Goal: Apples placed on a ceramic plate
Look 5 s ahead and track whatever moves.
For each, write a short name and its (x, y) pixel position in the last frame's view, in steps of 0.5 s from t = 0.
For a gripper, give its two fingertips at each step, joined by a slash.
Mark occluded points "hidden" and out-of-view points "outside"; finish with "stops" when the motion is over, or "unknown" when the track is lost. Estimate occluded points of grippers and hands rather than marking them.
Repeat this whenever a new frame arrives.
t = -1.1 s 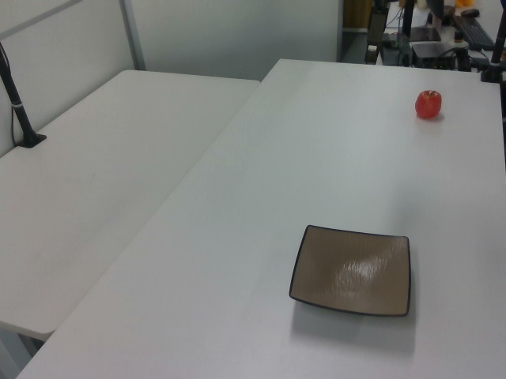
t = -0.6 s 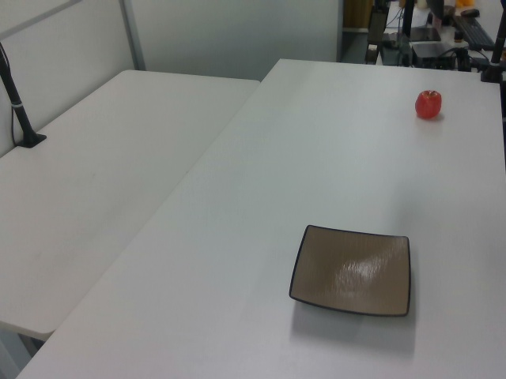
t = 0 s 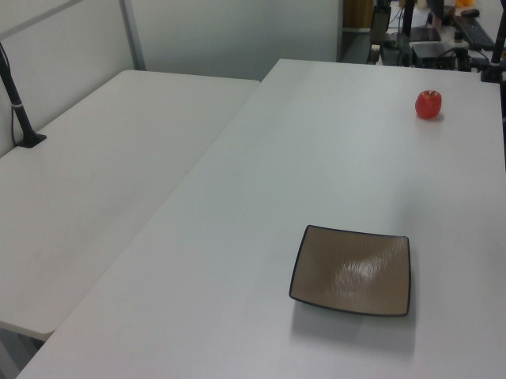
red apple: (428, 104) (428, 104) (428, 104) (428, 104) (428, 104) (428, 104) (428, 104) (428, 104) (428, 105) (428, 98) (425, 70)
gripper: (375, 49)/(372, 62) (380, 51)/(380, 64) (385, 45)/(392, 58) (405, 27)/(408, 41) (416, 26)/(415, 41) (420, 63)/(418, 78) (423, 83)/(421, 99) (429, 93)/(430, 111) (432, 102)/(433, 119) (431, 101)/(432, 116) (428, 70)/(428, 84)

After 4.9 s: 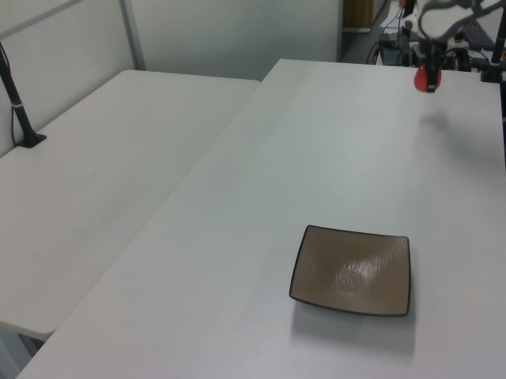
red apple: (428, 78) (413, 38) (400, 28) (377, 59) (355, 139) (334, 216) (342, 249) (344, 264) stops
gripper: (431, 79)/(431, 93) (416, 39)/(417, 51) (403, 30)/(407, 41) (379, 63)/(384, 77) (359, 139)/(364, 158) (336, 212)/(338, 235) (347, 251)/(352, 277) (346, 254)/(351, 284) (343, 246)/(348, 280) (336, 180)/(336, 210) (378, 75)/(366, 94)

